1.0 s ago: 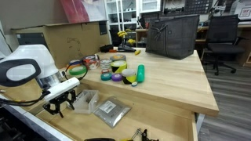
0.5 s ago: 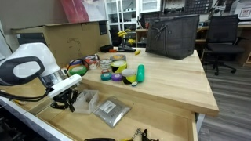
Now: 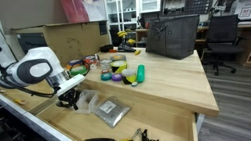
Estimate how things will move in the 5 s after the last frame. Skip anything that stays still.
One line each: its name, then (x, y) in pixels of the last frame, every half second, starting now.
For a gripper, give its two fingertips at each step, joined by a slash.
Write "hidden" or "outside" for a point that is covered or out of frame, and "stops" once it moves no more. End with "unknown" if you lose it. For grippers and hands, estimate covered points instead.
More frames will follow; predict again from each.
clear plastic bin: (86, 102) (87, 101) (88, 101) (90, 98) (91, 98) stops
gripper: (77, 109)/(77, 109) (78, 112)/(78, 112) (79, 112)/(79, 112) (83, 107)/(83, 107) (84, 102)/(84, 102) (85, 101)/(84, 103) (79, 97)/(71, 107) (73, 81)/(61, 94) (71, 58)/(56, 69) (67, 38)/(46, 46) (48, 32)/(24, 35)

